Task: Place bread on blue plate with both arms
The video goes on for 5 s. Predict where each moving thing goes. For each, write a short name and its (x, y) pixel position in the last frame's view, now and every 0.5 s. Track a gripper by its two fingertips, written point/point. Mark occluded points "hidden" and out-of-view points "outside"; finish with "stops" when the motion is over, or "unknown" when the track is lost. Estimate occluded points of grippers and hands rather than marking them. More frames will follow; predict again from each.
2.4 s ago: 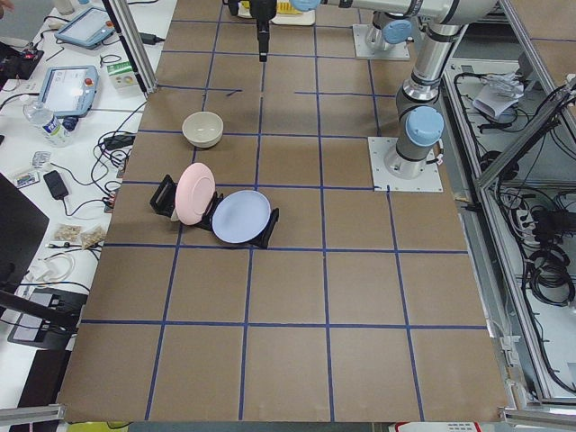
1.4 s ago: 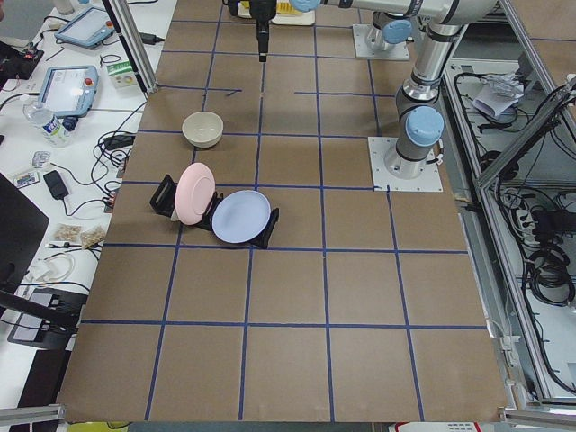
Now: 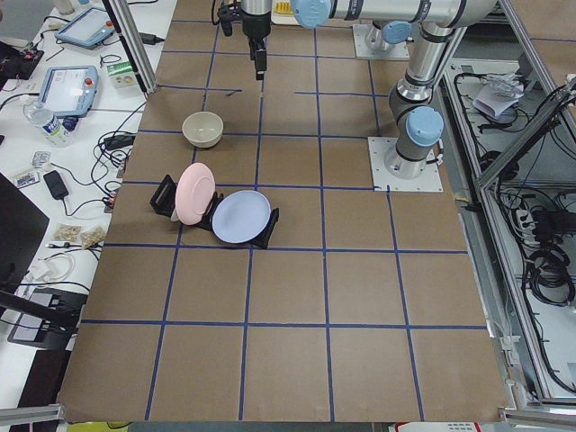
right gripper: (259, 80)/(262, 77) (258, 128)/(264, 122) (256, 202)/(263, 197) (254, 229)/(261, 224) (252, 246)/(259, 241) (251, 250)/(258, 245) (252, 247)/(259, 241) (260, 233)/(266, 228) (266, 220)/(272, 215) (264, 216)/(270, 212) (258, 230)/(263, 226)

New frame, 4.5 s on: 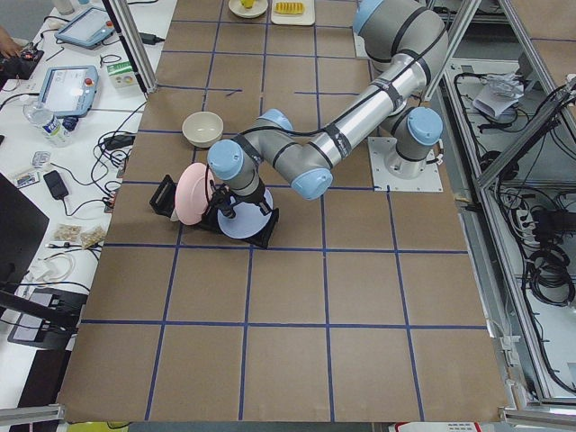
blue plate: (245, 212) (245, 212) (245, 212) (247, 203) (251, 186) (255, 170) (258, 139) (260, 106) (262, 80) (261, 87) (261, 88)
yellow ridged bread: (289, 8) (289, 8) (289, 8) (289, 8) (289, 8) (289, 8) (289, 8) (289, 8) (288, 7) (281, 2) (271, 14)
right gripper: (265, 215)/(270, 211) (258, 229)/(264, 225) (252, 242)/(257, 239) (253, 237)/(258, 234) (260, 217)/(265, 214) (267, 196)/(271, 194) (268, 158)/(272, 156) (268, 117)/(272, 115) (268, 85)/(272, 83) (269, 94)/(272, 92) (275, 83)/(277, 80)

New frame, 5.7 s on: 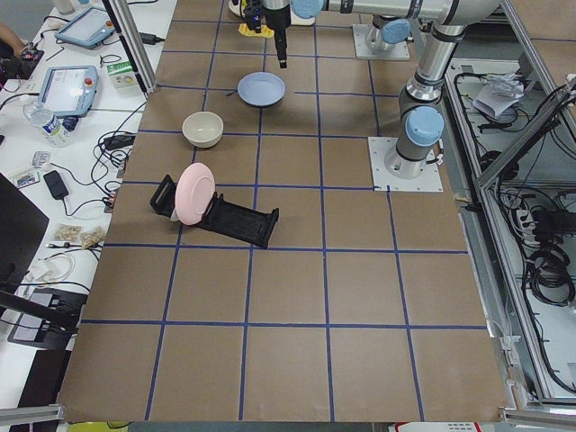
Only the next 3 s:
yellow ridged bread: (256, 31) (258, 50) (261, 69) (262, 83) stops
left gripper: (257, 33)/(257, 28) (258, 53)/(258, 47) (259, 72)/(259, 66) (258, 82)/(258, 76) (253, 64)/(253, 58) (251, 25)/(251, 20) (250, 20)/(250, 16)

